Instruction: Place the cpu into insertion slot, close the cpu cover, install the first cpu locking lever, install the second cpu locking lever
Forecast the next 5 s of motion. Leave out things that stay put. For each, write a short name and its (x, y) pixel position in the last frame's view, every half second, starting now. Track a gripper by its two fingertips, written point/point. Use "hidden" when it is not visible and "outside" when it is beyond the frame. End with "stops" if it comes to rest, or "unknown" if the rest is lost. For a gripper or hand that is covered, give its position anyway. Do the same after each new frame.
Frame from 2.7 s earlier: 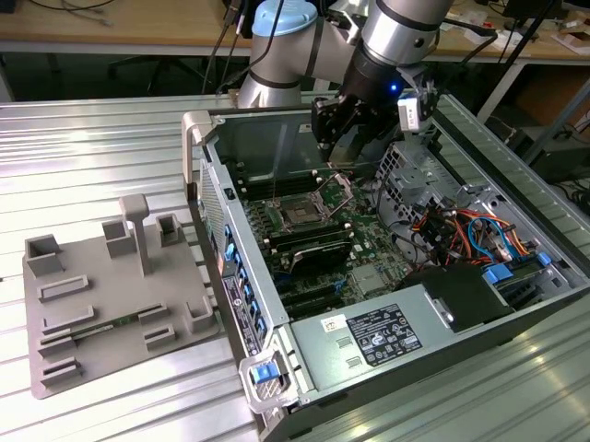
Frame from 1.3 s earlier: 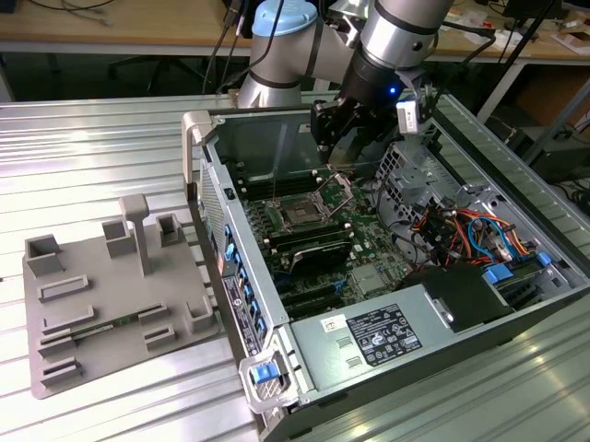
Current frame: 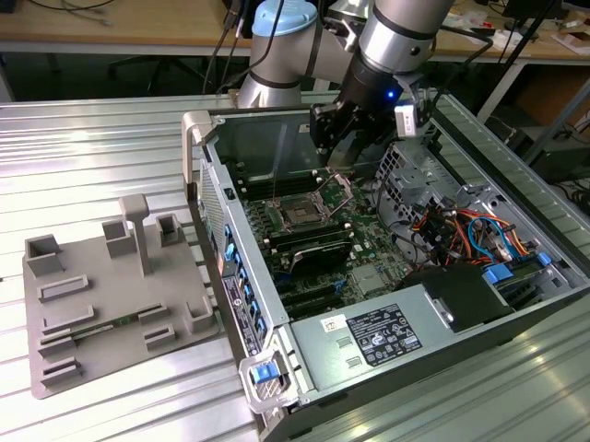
square cpu chip: (340, 161) (339, 163) (338, 167) (338, 168) (337, 169) stops
gripper: (349, 160)/(324, 162) (348, 161)/(323, 163) (346, 166)/(321, 168) (346, 167)/(321, 169) (345, 168)/(321, 170) (345, 169)/(320, 171) stops

